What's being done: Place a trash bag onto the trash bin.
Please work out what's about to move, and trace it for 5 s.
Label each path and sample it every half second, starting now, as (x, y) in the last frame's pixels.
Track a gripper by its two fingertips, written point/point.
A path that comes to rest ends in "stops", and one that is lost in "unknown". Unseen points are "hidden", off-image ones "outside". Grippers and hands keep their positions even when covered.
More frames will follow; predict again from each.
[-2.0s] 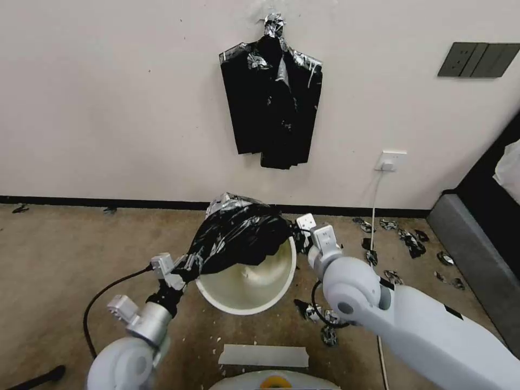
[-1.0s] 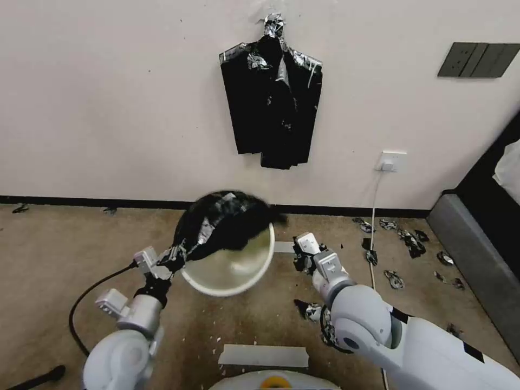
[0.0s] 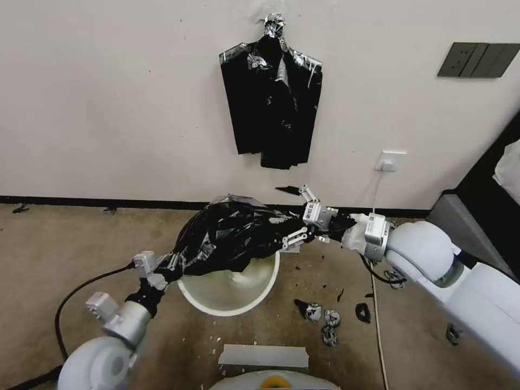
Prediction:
black trash bag: (232, 235) (231, 236) (230, 238) (231, 237) (231, 237) (230, 239) (227, 238) (217, 236) (210, 234) (213, 236) (220, 237)
round white trash bin: (229, 266) (229, 268) (230, 271) (231, 271) (231, 271) (229, 271) (224, 263) (214, 249) (214, 232) (217, 232) (221, 235)
robot's left gripper: (191, 239)/(193, 239) (192, 242)/(194, 242) (192, 243)/(193, 242) (192, 244)/(194, 244) (192, 244)/(194, 244) (190, 245)/(192, 245) (189, 245)/(190, 245) (175, 236)/(177, 235) (171, 224)/(172, 223) (173, 225)/(174, 224) (178, 236)/(179, 234)
robot's right gripper: (278, 190)/(262, 230) (267, 202)/(249, 234) (259, 213)/(251, 228) (254, 220)/(254, 220) (258, 212)/(248, 230) (252, 217)/(246, 228) (248, 225)/(248, 225) (236, 254)/(236, 254) (237, 285)/(237, 286) (243, 292)/(243, 293) (260, 281)/(260, 281)

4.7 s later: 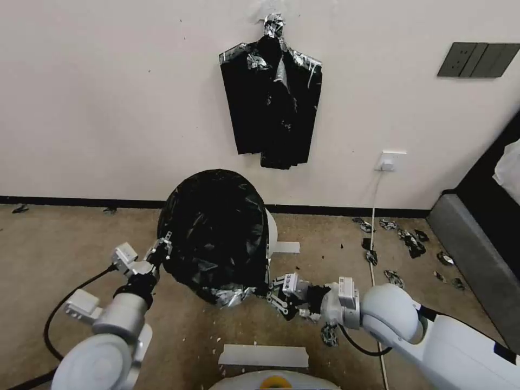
black trash bag: (214, 236) (223, 238) (227, 239) (216, 239) (209, 249) (224, 267) (230, 267) (230, 268) stops
round white trash bin: (218, 232) (224, 237) (227, 238) (216, 239) (209, 249) (225, 267) (230, 267) (231, 267) stops
robot's left gripper: (174, 228)/(175, 226) (180, 239)/(181, 237) (186, 241)/(187, 239) (168, 242)/(169, 240) (168, 250)/(170, 249) (184, 252)/(186, 251) (189, 249)/(191, 249) (191, 248)/(194, 248) stops
robot's right gripper: (248, 289)/(248, 289) (265, 279)/(265, 279) (275, 274)/(275, 274) (269, 274)/(264, 289) (312, 216)/(289, 242) (284, 174)/(264, 192) (233, 237)/(233, 237) (232, 251)/(232, 251) (231, 257)/(231, 257) (233, 256)/(232, 257) (244, 228)/(244, 228)

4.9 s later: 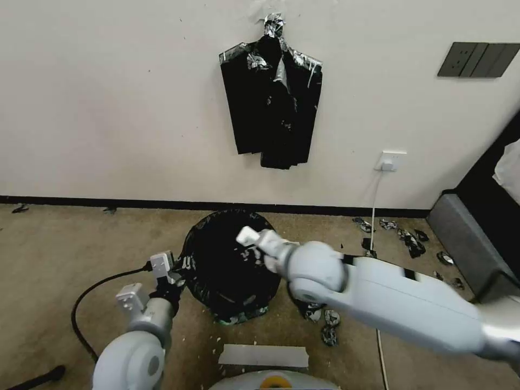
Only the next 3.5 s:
black trash bag: (232, 266) (245, 275) (253, 289) (256, 289) (260, 286) stops
round white trash bin: (232, 266) (245, 275) (253, 289) (256, 289) (260, 286) stops
robot's left gripper: (193, 248)/(195, 247) (207, 260)/(209, 259) (216, 273)/(218, 273) (211, 278)/(227, 273) (202, 271)/(230, 265) (208, 278)/(234, 274) (211, 270)/(234, 273) (159, 231)/(191, 233)
robot's right gripper: (240, 240)/(240, 241) (285, 168)/(270, 177) (289, 194)/(256, 212) (281, 201)/(246, 223) (280, 205)/(245, 227) (279, 208)/(243, 231) (275, 215)/(240, 239) (329, 222)/(292, 231)

